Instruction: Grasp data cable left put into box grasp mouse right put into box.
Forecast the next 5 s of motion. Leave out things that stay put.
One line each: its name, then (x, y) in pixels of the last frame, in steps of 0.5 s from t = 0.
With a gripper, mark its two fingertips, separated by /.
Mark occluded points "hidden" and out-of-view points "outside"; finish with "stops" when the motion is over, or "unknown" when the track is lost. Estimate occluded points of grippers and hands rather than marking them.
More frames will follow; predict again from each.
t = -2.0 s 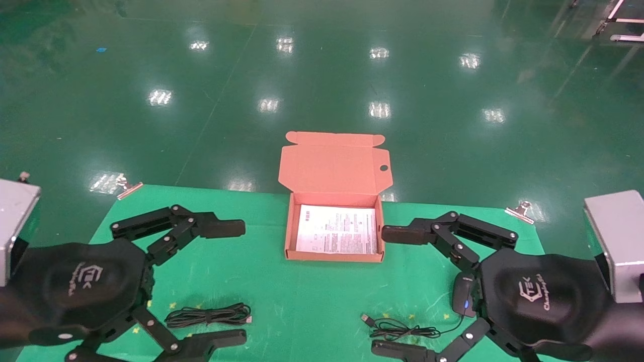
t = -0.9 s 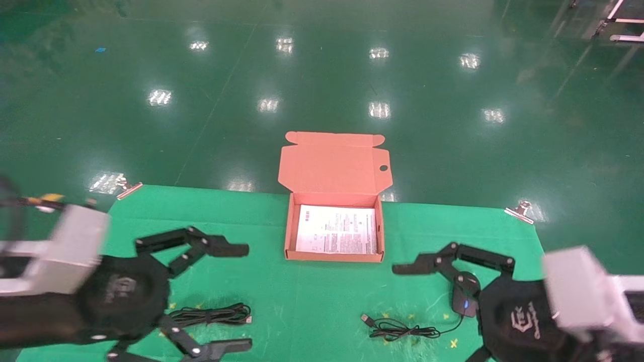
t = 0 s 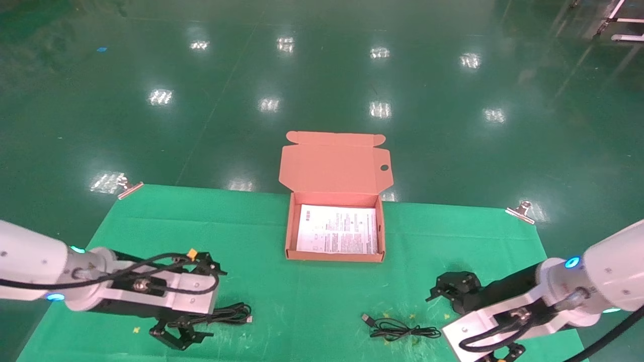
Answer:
coiled black data cable: (208, 316) (208, 316) (208, 316) (208, 316) (208, 316) (209, 314) (210, 310) (211, 292) (214, 253) (217, 215) (232, 160)
black wired mouse: (466, 294) (466, 294) (466, 294) (466, 294) (466, 294) (466, 294) (466, 294) (458, 280) (439, 244) (420, 209) (380, 155)
robot's left gripper: (209, 337)/(222, 289) (204, 344)/(214, 298) (207, 332)/(209, 291) (203, 330)/(203, 291) (202, 328)/(202, 292) (205, 322)/(205, 299) (206, 315)/(206, 307) (202, 316)/(202, 313) (195, 295)/(195, 293) (203, 234)/(203, 232) (226, 160)/(226, 157)
robot's right gripper: (461, 360)/(432, 312) outside/(430, 320) outside/(420, 318) (428, 359)/(416, 317) (427, 358)/(416, 319) (423, 351)/(416, 325) (420, 342)/(417, 333) (422, 328)/(421, 325) (442, 287)/(442, 284) (441, 194)/(441, 191) (379, 102)/(379, 99)

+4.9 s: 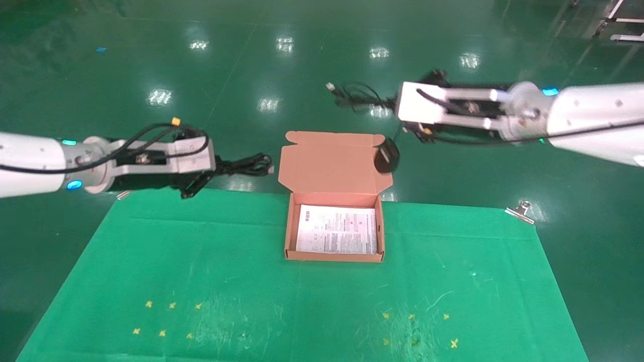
coiled black data cable: (230, 167) (238, 134) (232, 158) (207, 178) (197, 184) (196, 185) (196, 185) (196, 185) (232, 192) (291, 203) (328, 208)
black wired mouse: (386, 156) (356, 150) (361, 162) (343, 180) (322, 211) (326, 231) (320, 238) stops
robot's left gripper: (223, 172)/(222, 169) (230, 140)/(230, 138) (226, 158)/(226, 156) (213, 176)/(213, 174) (194, 188)/(193, 186) (190, 190)/(190, 188) (190, 190)/(190, 188) (190, 190)/(190, 188) (225, 197)/(225, 195) (272, 208)/(272, 206) (313, 211)/(313, 209)
robot's right gripper: (390, 114)/(390, 111) (360, 86)/(360, 83) (355, 104)/(355, 101) (342, 124)/(342, 121) (322, 148)/(323, 146) (324, 182)/(325, 180) (336, 210)/(337, 208) (333, 218)/(335, 214) (365, 199)/(370, 188) (414, 188)/(424, 165) (436, 197)/(453, 162)

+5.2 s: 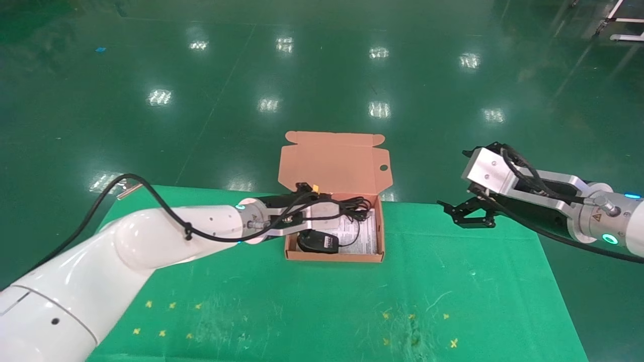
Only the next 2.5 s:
coiled black data cable: (338, 208) (329, 218) (326, 224) stops
robot's left gripper: (322, 210)/(322, 208) (328, 210)/(328, 207) (318, 174)/(317, 161) (303, 134)/(294, 105) (301, 172)/(284, 136) (295, 199)/(275, 158)
robot's right gripper: (439, 200)/(459, 162) (441, 202)/(461, 163) (439, 183)/(459, 142) (431, 174)/(448, 132) (407, 220)/(424, 179) (385, 257)/(401, 211)

